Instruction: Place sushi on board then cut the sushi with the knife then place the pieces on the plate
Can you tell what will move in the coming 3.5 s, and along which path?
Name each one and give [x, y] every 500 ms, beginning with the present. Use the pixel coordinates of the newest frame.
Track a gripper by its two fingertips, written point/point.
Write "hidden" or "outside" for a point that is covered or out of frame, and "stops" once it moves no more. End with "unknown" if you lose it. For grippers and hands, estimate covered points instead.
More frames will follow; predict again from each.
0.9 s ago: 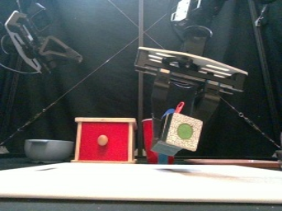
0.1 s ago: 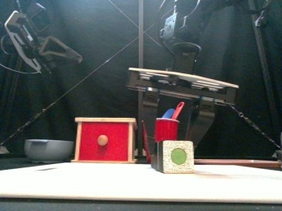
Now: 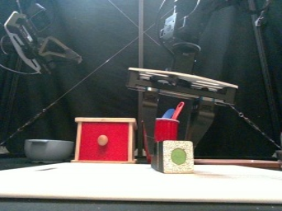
right gripper: [150, 161]/[184, 161] [154, 113]/[179, 119] [160, 79]/[176, 89] [171, 74]/[180, 84] [177, 84]/[182, 93] [176, 104]/[180, 109] [176, 109]/[181, 115] [175, 108]/[180, 114]

